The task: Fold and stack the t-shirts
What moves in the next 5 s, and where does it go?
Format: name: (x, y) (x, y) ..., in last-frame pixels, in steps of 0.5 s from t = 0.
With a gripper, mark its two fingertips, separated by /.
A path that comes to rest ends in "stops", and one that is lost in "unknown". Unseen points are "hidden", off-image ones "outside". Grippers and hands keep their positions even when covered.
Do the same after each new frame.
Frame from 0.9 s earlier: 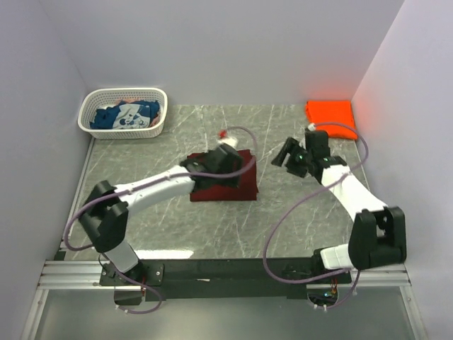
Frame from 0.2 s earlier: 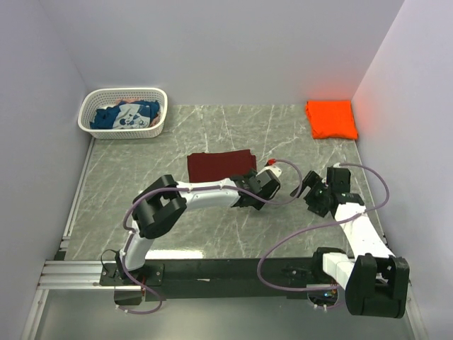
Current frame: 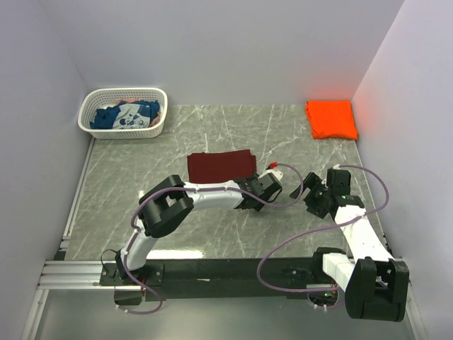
folded maroon t-shirt: (223, 176) (224, 177) (226, 179) (227, 180) (233, 178) (249, 160) (278, 136) (309, 121) (314, 116) (324, 116) (327, 118)
robot's left gripper: (248, 193)/(258, 200) (253, 198)/(253, 198) (255, 197)/(255, 197) (255, 200)/(255, 200) (246, 192)/(261, 200) (181, 163)/(200, 159) (145, 166)/(166, 155) (138, 165)/(158, 154) (138, 165)/(159, 154) stops
robot's right gripper: (290, 195)/(306, 208) (283, 193)/(296, 205) (268, 186)/(274, 200) (245, 185)/(248, 192) (250, 187)/(251, 187) (269, 156)/(270, 156) (296, 129)/(297, 128) (328, 108)/(329, 108) (333, 105)/(334, 105) (344, 108)/(345, 108) (346, 114)/(351, 114)

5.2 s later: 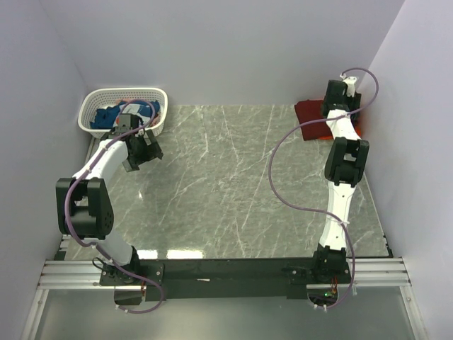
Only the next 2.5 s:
robot's left gripper: (140, 168)/(161, 157) (141, 167)/(162, 157) (133, 152)/(155, 141) (106, 165)/(129, 150) (98, 191)/(118, 172) (101, 188)/(121, 169)
robot's right gripper: (348, 111)/(360, 113) (349, 108)/(362, 111) (341, 97)/(359, 106) (358, 153)/(382, 165) (342, 180)/(364, 190) (340, 181)/(362, 191)

